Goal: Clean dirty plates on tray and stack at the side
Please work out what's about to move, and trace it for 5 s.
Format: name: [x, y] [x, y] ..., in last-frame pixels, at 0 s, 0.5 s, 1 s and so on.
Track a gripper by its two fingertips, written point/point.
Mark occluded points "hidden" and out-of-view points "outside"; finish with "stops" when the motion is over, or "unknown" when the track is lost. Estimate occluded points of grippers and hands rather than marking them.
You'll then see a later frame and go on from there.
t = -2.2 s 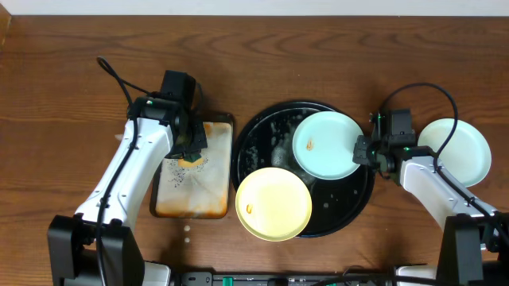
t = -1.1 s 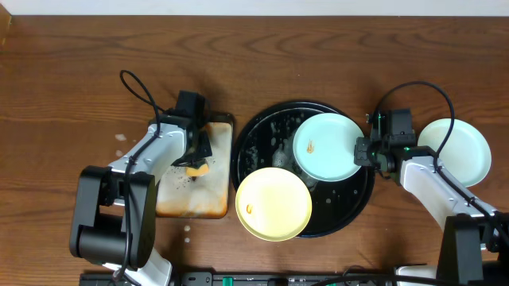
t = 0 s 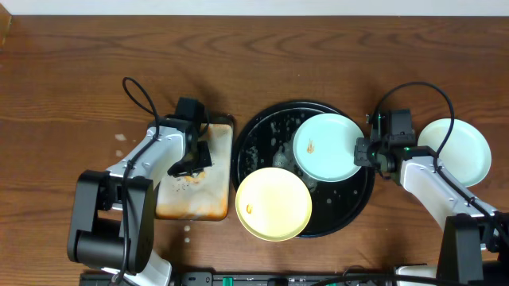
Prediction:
green and orange sponge: [193, 172] [218, 135] [283, 122] [324, 143] [319, 151] [304, 148] [301, 146] [281, 140] [238, 136] [199, 145] [200, 167]
pale mint plate: [328, 147] [328, 147] [328, 147] [328, 148] [327, 148] [325, 148] [326, 151] [327, 149] [333, 146] [344, 147] [346, 147]
robot's left gripper: [193, 166]/[195, 166] [205, 136]/[207, 136] [290, 120]/[292, 120] [327, 147]/[329, 148] [318, 152]/[320, 152] [295, 144]/[297, 144] [298, 135]/[300, 135] [286, 138]/[288, 138] [217, 130]/[221, 130] [193, 140]/[197, 140] [189, 145]/[200, 143]
robot's right gripper: [365, 149]/[365, 149] [365, 149]/[365, 149] [365, 149]/[365, 149] [365, 149]/[365, 149] [365, 150]/[365, 150] [361, 151]/[361, 151] [362, 153]/[362, 153] [363, 151]/[363, 151] [363, 130]/[363, 130] [355, 115]/[355, 115] [382, 127]/[401, 127]

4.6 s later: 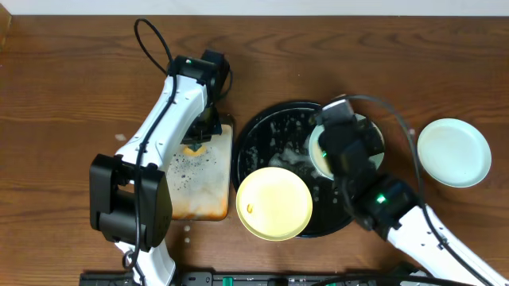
green and orange sponge: [193, 146] [201, 170] [204, 183] stops
pale mint plate: [346, 147] [346, 147] [344, 146] [340, 145] [344, 142] [348, 138] [348, 131] [340, 129] [337, 128] stops
robot's left gripper: [193, 142]/[197, 141] [189, 145]/[200, 143] [177, 136]/[189, 134] [147, 136]/[181, 124] stops
robot's right gripper: [352, 116]/[352, 116] [387, 130]/[406, 131] [370, 147]/[381, 149] [377, 142]/[377, 142] [375, 138]/[384, 138] [376, 138]/[376, 138] [388, 117]/[388, 117] [371, 117]/[371, 117] [361, 122]/[361, 122] stops

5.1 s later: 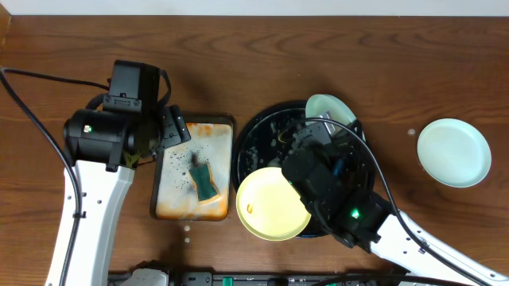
pale mint plate: [336, 129] [340, 128] [344, 126] [402, 128] [450, 152] [457, 154] stops
yellow plate: [274, 204] [274, 204] [274, 204] [274, 204] [274, 204] [274, 204] [274, 204] [281, 192] [292, 174] [302, 164] [308, 161]
robot's right gripper: [357, 123]/[357, 123] [355, 121]/[355, 121] [370, 122]/[370, 122] [439, 134]/[439, 134] [496, 177]/[496, 178] [429, 141]/[438, 152] [320, 184]/[337, 182] [302, 185]/[310, 182] [323, 168]/[323, 168] [344, 153]/[344, 153] [335, 161]/[356, 157]

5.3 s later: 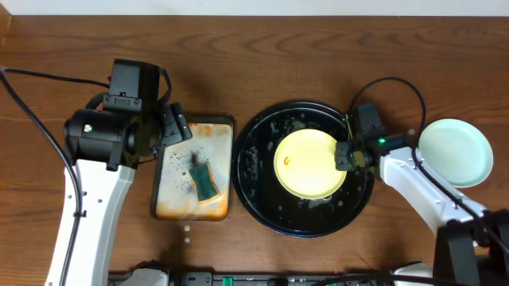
robot's left gripper: [148, 135]/[186, 123] [158, 146]/[192, 135] [187, 178]/[207, 171] [204, 178]/[206, 177] [191, 169]/[212, 164] [200, 189]/[212, 186] [194, 185]/[213, 180] [197, 179]/[211, 176] [197, 183]/[211, 180] [194, 179]/[211, 176] [200, 172]/[205, 171]
robot's right gripper: [340, 158]/[354, 158] [341, 158]/[341, 158] stops

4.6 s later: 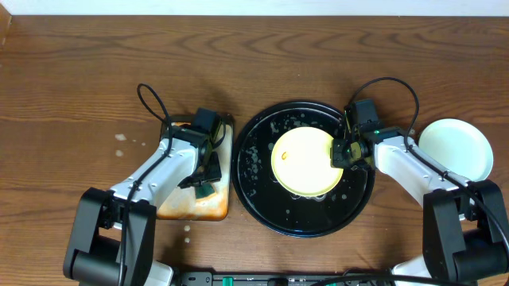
green and orange sponge: [204, 187] [204, 186] [233, 165] [279, 142] [293, 156] [281, 155] [260, 151] [222, 148] [192, 163] stops
yellow plate: [307, 162] [307, 162] [307, 162] [307, 162] [307, 162] [306, 162] [305, 161] [307, 161] [314, 161] [318, 157] [323, 153]
robot's left gripper: [194, 177]/[211, 173] [202, 171]/[204, 171] [217, 137]/[219, 136] [286, 134]/[287, 134] [301, 147]/[303, 148] [279, 148]/[280, 148] [258, 135]/[261, 136] [205, 124]/[208, 123] [180, 157]/[196, 152] [174, 159]/[204, 151] [174, 160]/[204, 152]
robot's right gripper: [340, 158]/[340, 158] [340, 158]/[340, 158] [340, 158]/[340, 158] [341, 158]/[341, 158] [341, 158]/[341, 158] [340, 158]/[340, 158] [339, 159]/[339, 159] [349, 152]/[349, 152] [348, 151]/[351, 150] [349, 167]/[351, 167] [351, 153]/[351, 153]

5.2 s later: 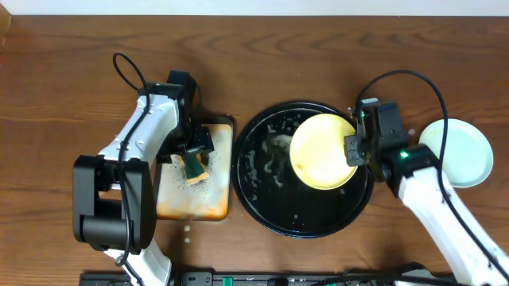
yellow plate: [325, 152] [325, 151] [319, 154] [321, 154] [323, 154] [323, 154] [322, 154] [322, 150] [336, 138] [368, 154] [387, 164]
robot's right gripper: [358, 139]/[358, 139] [344, 136]/[344, 136] [330, 138]/[330, 138] [331, 136]/[331, 136] [331, 136]/[331, 136] [331, 136]/[331, 136] [331, 136]/[331, 136] [331, 136]/[331, 136] [355, 127]/[355, 127] [428, 130]/[428, 130] [438, 154]/[447, 160]

